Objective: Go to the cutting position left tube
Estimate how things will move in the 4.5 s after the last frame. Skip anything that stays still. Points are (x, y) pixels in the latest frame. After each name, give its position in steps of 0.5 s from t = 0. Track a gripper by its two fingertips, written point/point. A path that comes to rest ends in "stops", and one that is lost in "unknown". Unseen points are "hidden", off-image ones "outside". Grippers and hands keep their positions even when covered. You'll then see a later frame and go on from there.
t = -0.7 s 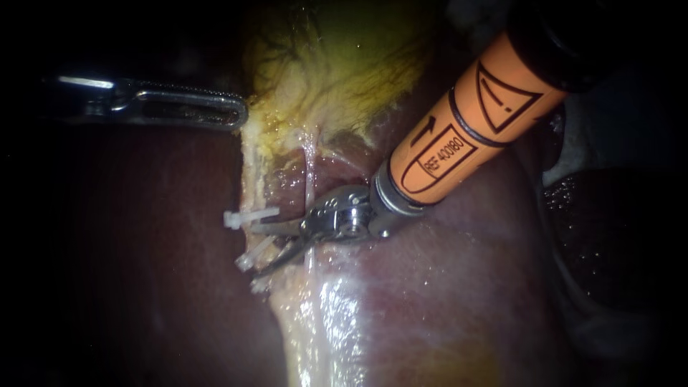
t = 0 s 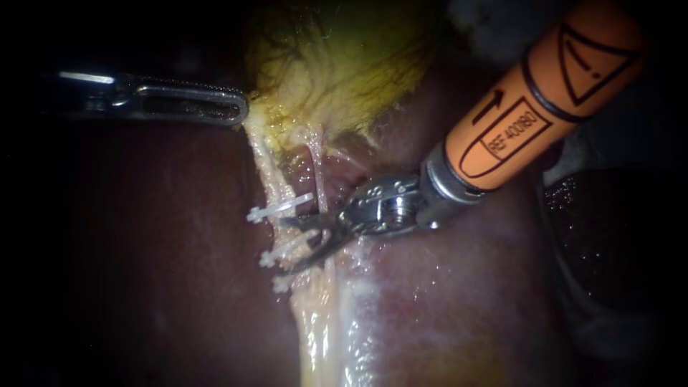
pale tube with white clips: (282, 215) (282, 215) (282, 215) (283, 215) (283, 215) (283, 215) (276, 215) (268, 216) (260, 215) (254, 213)
right gripper: (278, 220)/(285, 275) (290, 216)/(296, 268) (301, 212)/(308, 262) (313, 207)/(319, 255) (304, 206)/(309, 246) (294, 205)/(298, 238) (265, 216)/(275, 251) (230, 231)/(248, 270) (213, 226)/(236, 267) (199, 215)/(226, 259)

